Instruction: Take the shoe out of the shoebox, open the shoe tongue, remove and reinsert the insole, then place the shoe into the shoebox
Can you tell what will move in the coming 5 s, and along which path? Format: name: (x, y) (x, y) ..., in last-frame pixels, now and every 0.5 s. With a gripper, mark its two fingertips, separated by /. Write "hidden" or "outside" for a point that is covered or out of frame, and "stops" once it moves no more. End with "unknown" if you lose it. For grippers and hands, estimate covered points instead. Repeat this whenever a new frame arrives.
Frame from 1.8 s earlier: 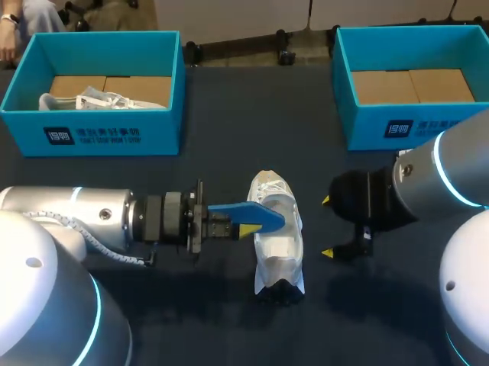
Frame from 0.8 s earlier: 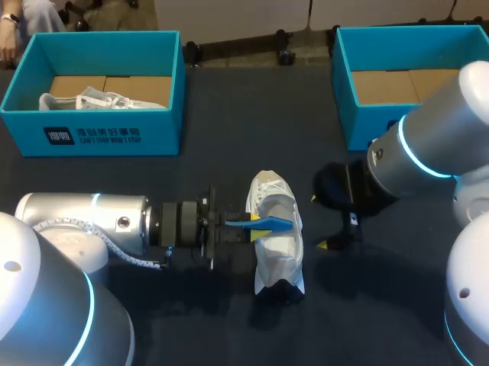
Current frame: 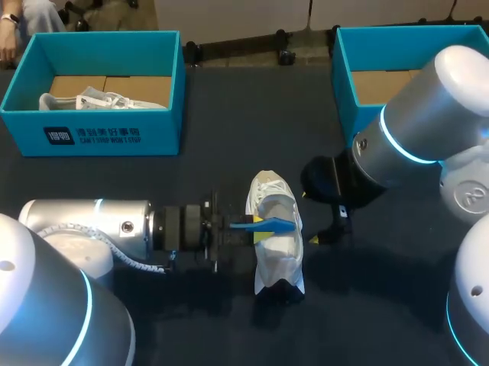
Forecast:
blue and black insole: (266, 226) (272, 228) (277, 229) (280, 232) (278, 236) (279, 236) (280, 236) (278, 234) (278, 233) (278, 231) (276, 226)
robot's left gripper: (273, 228)/(273, 232) (277, 231)/(277, 234) (281, 231)/(281, 234) (285, 233)/(285, 236) (282, 235)/(282, 238) (281, 235)/(281, 238) (285, 222)/(286, 238) (278, 235)/(278, 239) (281, 234)/(281, 237) (281, 236)/(281, 240) (277, 235)/(277, 238)

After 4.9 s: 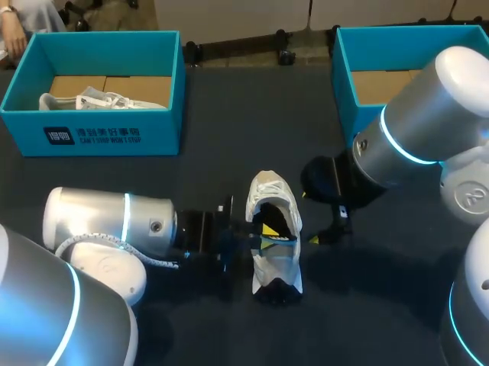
robot's left gripper: (276, 236)/(276, 239) (283, 224)/(282, 238) (278, 239)/(278, 242) (280, 235)/(279, 238) (282, 235)/(281, 243) (281, 240)/(280, 242) (284, 230)/(282, 245) (277, 244)/(277, 247) (283, 230)/(280, 245) (275, 242)/(274, 249) (278, 237)/(276, 247)

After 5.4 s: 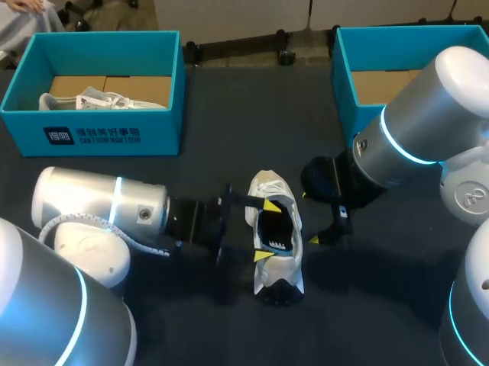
robot's left gripper: (278, 213)/(272, 250) (263, 218)/(257, 239) (250, 228)/(250, 229) (249, 226)/(249, 227) (250, 226)/(250, 227) (250, 224)/(250, 225) (254, 212)/(254, 213) (261, 213)/(260, 214) (255, 213)/(254, 214) (261, 220)/(260, 220) (269, 238)/(268, 238)
robot's right gripper: (314, 240)/(308, 200) (314, 240)/(308, 200) (315, 240)/(309, 200) (334, 226)/(328, 187) (361, 216)/(351, 177) (381, 202)/(372, 161) (417, 196)/(403, 154) (423, 197)/(410, 155) stops

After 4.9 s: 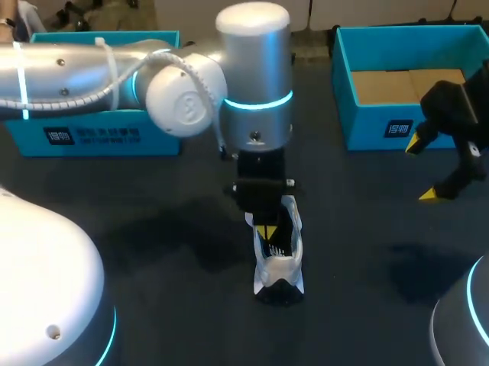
robot's left gripper: (267, 235)/(266, 235) (269, 249)/(269, 249) (271, 258)/(270, 258) (275, 248)/(274, 248) (276, 263)/(275, 263) (283, 249)/(282, 249) (277, 260)/(276, 260) (279, 245)/(279, 245) (280, 223)/(279, 223) (287, 223)/(266, 225) (291, 223)/(248, 226)

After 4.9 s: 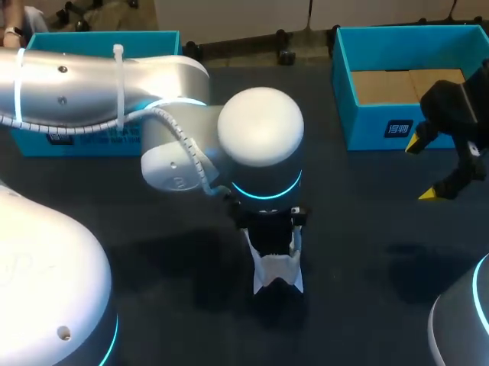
robot's left gripper: (292, 224)/(250, 227) (291, 212)/(249, 216) (295, 185)/(252, 189) (282, 184)/(262, 185) (275, 213)/(259, 214) (274, 207)/(262, 207) (280, 211)/(268, 212) (279, 210)/(268, 211) (285, 200)/(269, 203) (283, 187)/(242, 198) (282, 189)/(242, 208)

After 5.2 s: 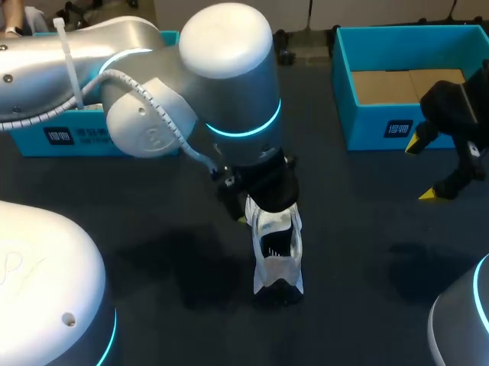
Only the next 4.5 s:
white sneaker: (277, 236) (277, 236) (277, 236) (277, 236) (277, 236) (277, 236) (277, 236) (275, 233) (272, 220) (268, 186)
robot's left gripper: (282, 191)/(245, 217) (269, 204)/(250, 244) (254, 215)/(257, 260) (260, 225)/(265, 269) (272, 253)/(274, 296) (279, 262)/(282, 304) (278, 272)/(279, 301) (278, 287)/(278, 296) (271, 283)/(272, 290) (272, 245)/(272, 252)

